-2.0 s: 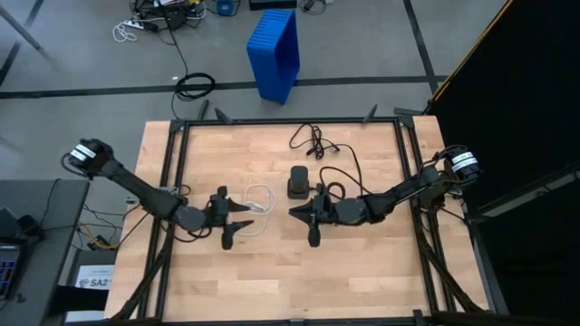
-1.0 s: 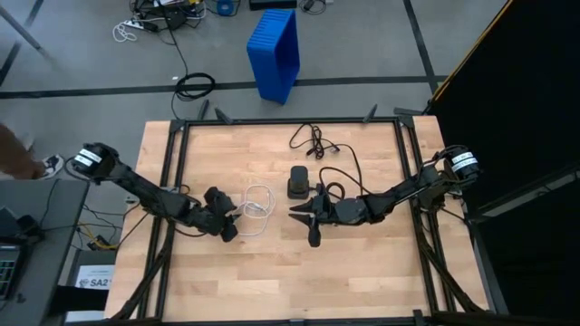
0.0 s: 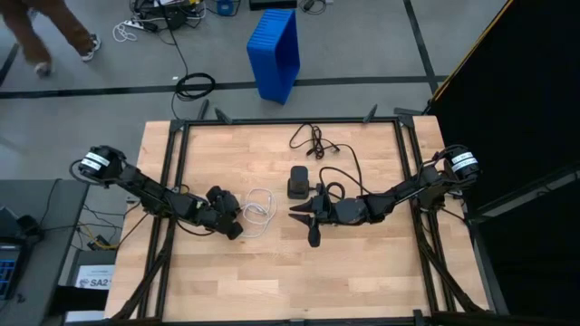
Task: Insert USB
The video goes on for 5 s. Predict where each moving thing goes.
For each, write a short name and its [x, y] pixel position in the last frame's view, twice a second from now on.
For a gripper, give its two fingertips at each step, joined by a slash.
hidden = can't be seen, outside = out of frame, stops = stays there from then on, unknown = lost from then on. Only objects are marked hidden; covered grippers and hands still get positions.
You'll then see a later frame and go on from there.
white USB cable: [258, 211] [257, 211] [257, 213] [258, 216] [263, 236] [263, 255] [245, 230] [259, 215] [275, 222] stops
robot's left gripper: [241, 210]/[241, 211] [240, 204]/[243, 209] [240, 208]/[240, 209] [245, 211]/[245, 211] [252, 229]/[252, 229] [234, 236]/[234, 236] [221, 202]/[221, 202] [253, 199]/[253, 199] [268, 210]/[268, 210] [264, 208]/[264, 208] [262, 207]/[262, 207]
robot's right gripper: [289, 214]/[289, 210] [289, 214]/[289, 210] [288, 213]/[289, 210] [288, 215]/[289, 212] [288, 215]/[289, 211] [288, 219]/[288, 215] [288, 219]/[288, 215] [289, 216]/[290, 211] [287, 217]/[289, 208] [277, 220]/[279, 210] [281, 215]/[281, 214]

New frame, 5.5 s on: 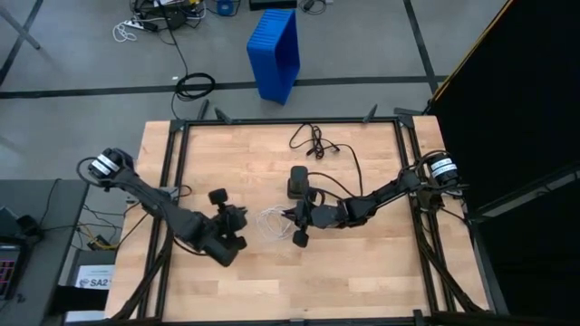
white USB cable: [275, 223] [275, 221] [277, 221] [265, 216] [264, 226] [264, 233] stops
robot's left gripper: [246, 208]/[247, 209] [268, 240]/[268, 243] [271, 221]/[272, 227] [246, 180]/[251, 186] [252, 200]/[255, 207] [269, 208]/[272, 219] [277, 214]/[278, 225] stops

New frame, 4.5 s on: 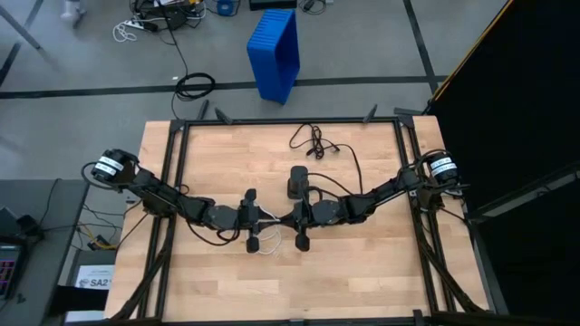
white USB cable: [267, 233] [268, 233] [268, 234] [268, 234] [269, 233] [271, 231] [253, 212] [260, 220] [268, 222] [276, 223] [276, 219]
robot's left gripper: [279, 219]/[279, 221] [279, 216]/[280, 222] [280, 217]/[280, 220] [281, 219]/[281, 220] [281, 215]/[281, 215] [285, 215]/[285, 215] [257, 204]/[257, 204] [268, 215]/[268, 215] [287, 212]/[287, 212] [291, 209]/[291, 209] [292, 205]/[292, 205]
robot's right gripper: [277, 221]/[277, 221] [277, 220]/[277, 220] [277, 220]/[277, 220] [278, 221]/[278, 221] [281, 225]/[281, 221] [300, 221]/[302, 215] [289, 226]/[291, 218] [277, 212]/[279, 202] [278, 217]/[279, 206] [279, 219]/[279, 210] [279, 218]/[279, 218]

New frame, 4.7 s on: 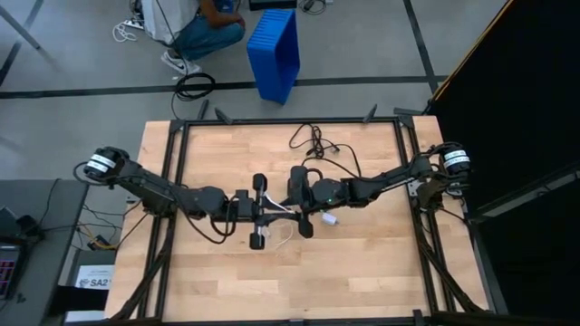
white USB cable: [279, 224] [274, 216] [270, 198] [266, 175] [261, 157] [265, 157] [266, 169] [257, 164] [260, 166] stops
robot's left gripper: [292, 210]/[292, 210] [288, 191]/[288, 191] [256, 150]/[256, 150] [253, 153]/[253, 153] [257, 163]/[257, 163] [265, 178]/[265, 178] [265, 192]/[265, 192] [240, 183]/[240, 183] [244, 192]/[244, 192] [251, 200]/[251, 200] [253, 204]/[253, 204]
robot's right gripper: [279, 216]/[279, 207] [279, 222]/[279, 222] [280, 230]/[280, 230] [275, 174]/[275, 174] [288, 155]/[288, 155] [307, 139]/[307, 139] [306, 158]/[306, 152] [304, 171]/[304, 162] [313, 205]/[314, 196] [325, 219]/[328, 208] [327, 227]/[330, 215]

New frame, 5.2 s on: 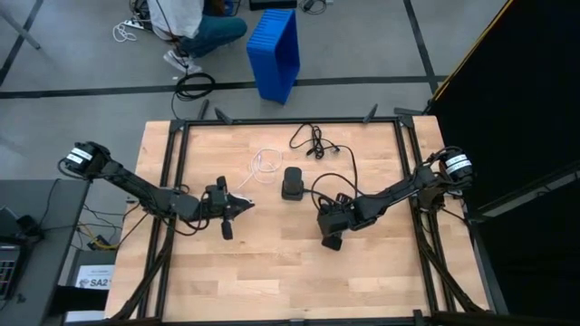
white USB cable: [260, 170] [260, 176] [260, 185] [265, 192] stops
robot's left gripper: [254, 204]/[254, 204] [253, 202]/[253, 202] [250, 211]/[250, 211] [274, 221]/[274, 221] [288, 222]/[288, 222] stops
robot's right gripper: [325, 228]/[328, 218] [315, 225]/[316, 221] [290, 222]/[290, 218] [288, 221]/[287, 217] [288, 225]/[287, 221] [288, 225]/[287, 221] [288, 225]/[287, 221] [288, 225]/[287, 221] [287, 221]/[287, 217] [288, 225]/[287, 221] [289, 228]/[288, 224]

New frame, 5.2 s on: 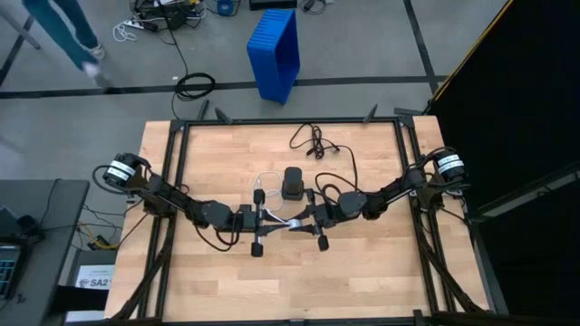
white USB charger: [295, 224] [292, 224] [291, 221] [291, 220] [290, 220] [290, 219] [289, 216] [289, 214] [288, 211] [287, 206] [286, 204]
robot's left gripper: [289, 222]/[289, 222] [290, 221]/[290, 221] [290, 220]/[290, 220] [286, 221]/[286, 221] [287, 219]/[287, 219] [288, 218]/[288, 218] [288, 215]/[288, 215] [288, 213]/[288, 216] [277, 210]/[278, 217] [274, 220]/[274, 227] [275, 220]/[275, 229]
robot's right gripper: [289, 229]/[288, 225] [285, 229]/[284, 224] [285, 224]/[284, 219] [285, 225]/[284, 221] [285, 224]/[284, 220] [284, 223]/[284, 219] [284, 222]/[284, 217] [284, 217]/[283, 212] [283, 212]/[283, 208] stops

